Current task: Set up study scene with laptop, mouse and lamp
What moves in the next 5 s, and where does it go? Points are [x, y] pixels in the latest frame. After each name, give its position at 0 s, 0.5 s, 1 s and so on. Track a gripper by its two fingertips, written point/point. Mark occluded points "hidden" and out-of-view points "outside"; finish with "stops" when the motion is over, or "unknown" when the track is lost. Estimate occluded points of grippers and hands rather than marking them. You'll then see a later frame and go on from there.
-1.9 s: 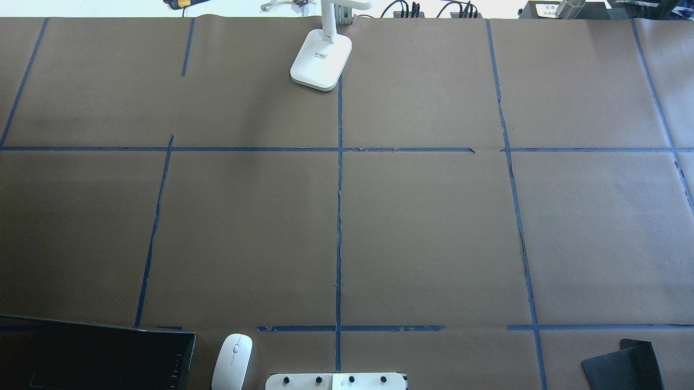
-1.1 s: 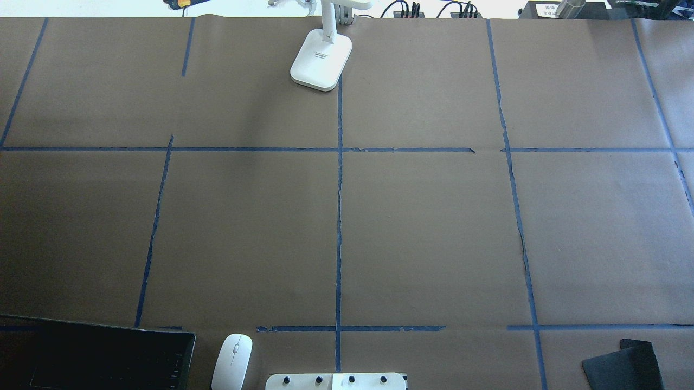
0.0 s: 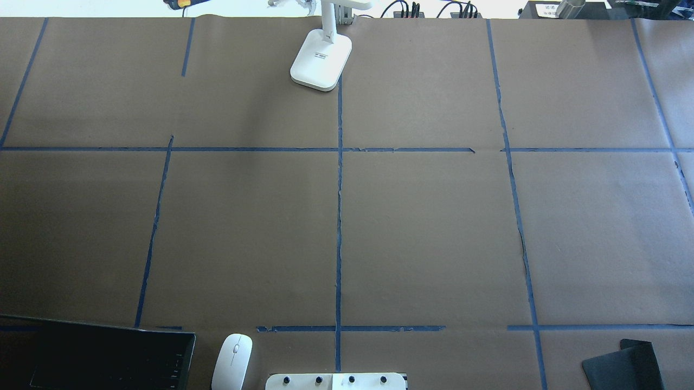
open grey laptop: [95, 364] [95, 364] [95, 364] [95, 364] [95, 364] [95, 364] [95, 364] [102, 355] [111, 341] [132, 318] [205, 256]
robot's left gripper: outside outside outside/[20, 241] [8, 338]/[58, 283] [12, 355]/[57, 298] [18, 345]/[55, 288] [35, 340]/[65, 293] [50, 328]/[63, 307] [63, 309]/[65, 306] [78, 244]/[79, 242] [171, 173]/[172, 171]

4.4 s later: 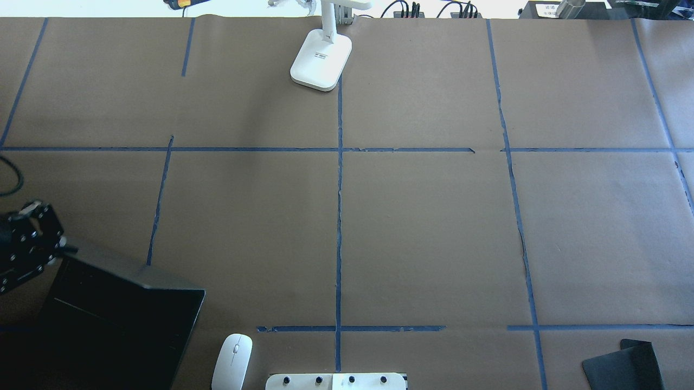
open grey laptop: [119, 329] [192, 267] [264, 204] [326, 151] [332, 142] [328, 137] [325, 132] stops
robot's left gripper: [71, 259]/[73, 256] [152, 184]/[153, 181] [256, 128]/[257, 125] [326, 93]/[327, 91] [331, 89]/[331, 86] [326, 83]/[326, 81] [321, 81]/[322, 74] [315, 98]/[320, 61] [297, 120]/[307, 79] [270, 174]/[293, 131] [255, 230]/[291, 198]
robot's right gripper: outside outside outside outside outside outside outside outside [677, 174]/outside [625, 218]/[661, 225] [624, 263]/[662, 273]

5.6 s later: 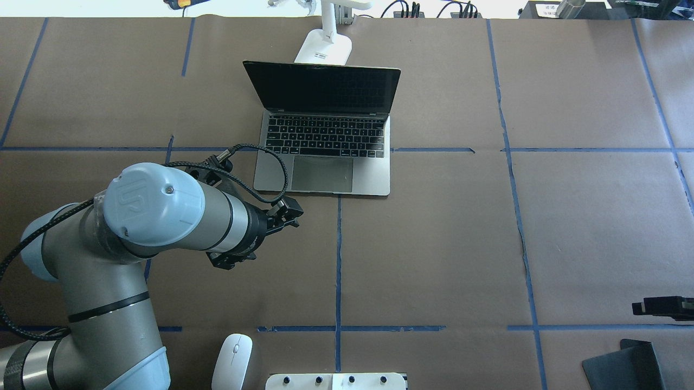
dark mouse pad: [626, 374] [626, 374] [626, 374] [625, 374] [623, 375] [608, 371] [549, 328] [487, 249] [453, 187] [432, 152] [427, 146]
robot's left gripper: [256, 254]/[295, 224] [257, 260]/[297, 231] [258, 260]/[297, 231] [258, 261]/[297, 232] [257, 261]/[297, 232] [258, 260]/[297, 231] [258, 260]/[297, 230] [257, 256]/[297, 227] [255, 256]/[294, 228] [254, 258]/[294, 230] [247, 275]/[287, 248]
robot's right gripper: [633, 310]/[672, 315] [630, 328]/[669, 330] [627, 342]/[664, 344] [631, 350]/[660, 351] [642, 352]/[648, 352] [619, 337]/[619, 337] [558, 286]/[559, 286] [504, 211]/[504, 211] [470, 140]/[470, 141] [451, 112]/[452, 112] [444, 109]/[449, 112]

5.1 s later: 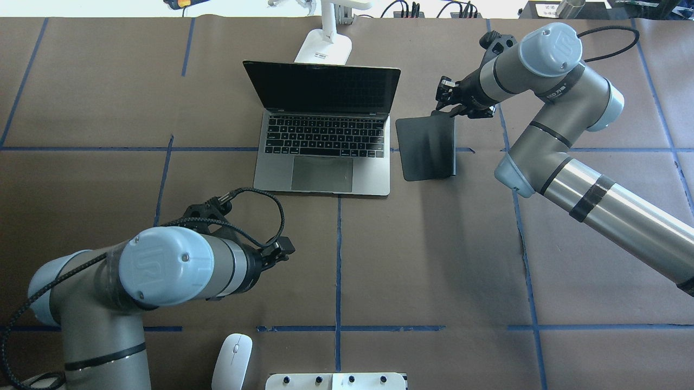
white computer mouse: [232, 364] [232, 364] [232, 364] [232, 364] [232, 364] [232, 364] [232, 364] [233, 362] [239, 352] [261, 330] [315, 287]
robot's left gripper: [244, 285]/[285, 260] [221, 323]/[266, 312] [200, 332]/[245, 343] [203, 339]/[243, 359] [208, 347]/[250, 362] [213, 360]/[255, 373] [213, 363]/[254, 377] [218, 364]/[249, 374] [226, 352]/[254, 360] [261, 323]/[290, 331] [305, 289]/[333, 297]
robot's right gripper: [441, 107]/[451, 112] [444, 87]/[475, 105] [450, 81]/[481, 100] [473, 72]/[504, 91] [486, 70]/[518, 89] [484, 71]/[516, 90] [485, 70]/[516, 88] [487, 72]/[519, 90] [492, 71]/[523, 90] [512, 68]/[543, 88] [529, 70]/[560, 89]

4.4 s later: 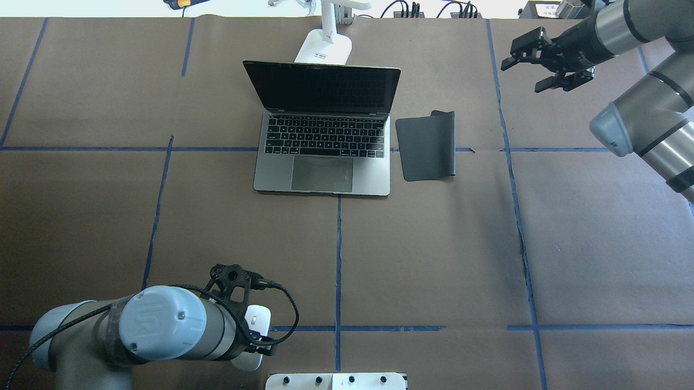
white computer mouse: [252, 338] [306, 295] [360, 251] [408, 211] [427, 186] [433, 166] [431, 156] [427, 151] [423, 145] stops
robot's left gripper: [252, 329]/[280, 337] [297, 296]/[326, 304] [350, 255]/[379, 261] [402, 210]/[431, 214] [423, 180]/[451, 183] [426, 166]/[452, 168] [418, 147]/[444, 148] [415, 145]/[441, 145] [414, 145]/[442, 145] [419, 144]/[454, 144] [440, 141]/[482, 136]
robot's right gripper: [509, 68]/[540, 88] [526, 69]/[557, 88] [539, 77]/[569, 96] [546, 84]/[577, 102] [548, 85]/[579, 103] [548, 85]/[579, 103] [546, 85]/[577, 102] [543, 84]/[575, 101] [543, 84]/[575, 101] [543, 83]/[575, 100] [552, 78]/[584, 95]

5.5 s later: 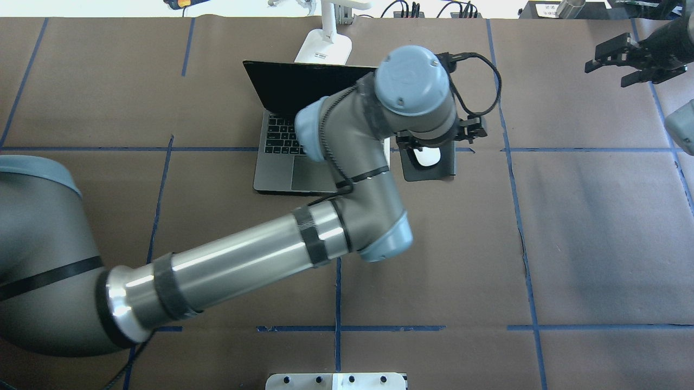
robot's left gripper: [423, 146]/[468, 139] [347, 140]/[392, 131] [233, 124]/[274, 121] [114, 111]/[153, 116] outside outside outside outside outside outside outside
robot's right gripper: [585, 71]/[619, 84] [628, 90]/[664, 94] [678, 92]/outside outside outside outside outside outside outside outside outside

